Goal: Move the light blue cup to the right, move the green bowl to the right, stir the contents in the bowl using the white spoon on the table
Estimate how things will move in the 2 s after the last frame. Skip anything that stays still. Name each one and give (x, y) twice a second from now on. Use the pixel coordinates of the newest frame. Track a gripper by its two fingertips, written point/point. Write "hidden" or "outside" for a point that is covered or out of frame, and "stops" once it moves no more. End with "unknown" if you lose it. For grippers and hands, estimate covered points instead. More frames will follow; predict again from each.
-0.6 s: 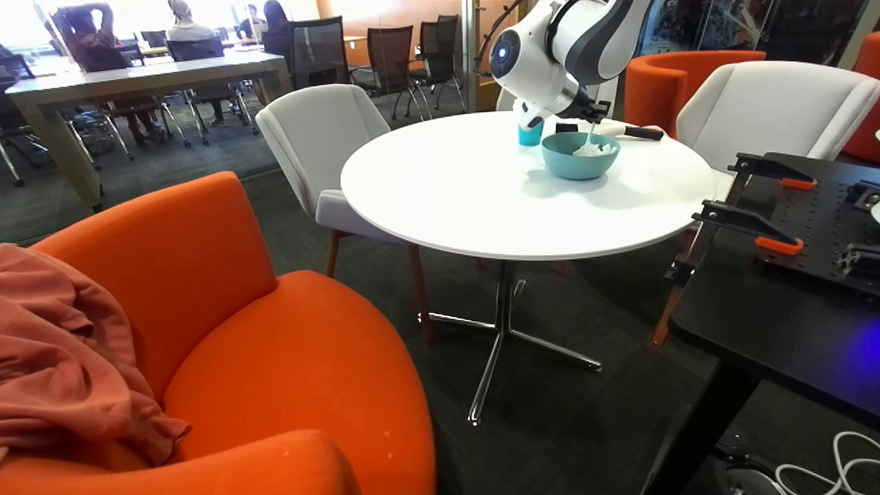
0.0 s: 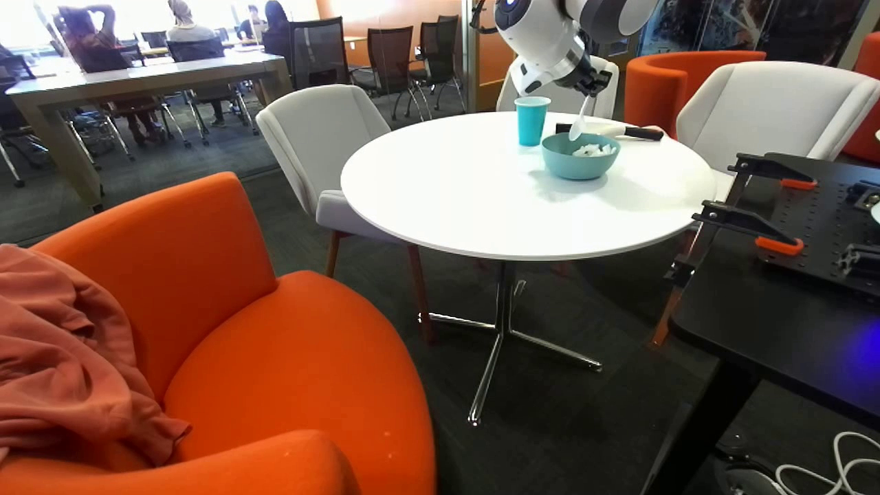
white plastic spoon: (579, 118) (552, 131) (526, 144) (515, 184) (514, 197)
gripper: (588, 94)/(592, 94) (549, 101)/(553, 102) (522, 128)/(527, 128) (509, 171)/(514, 170) (493, 177)/(516, 172)

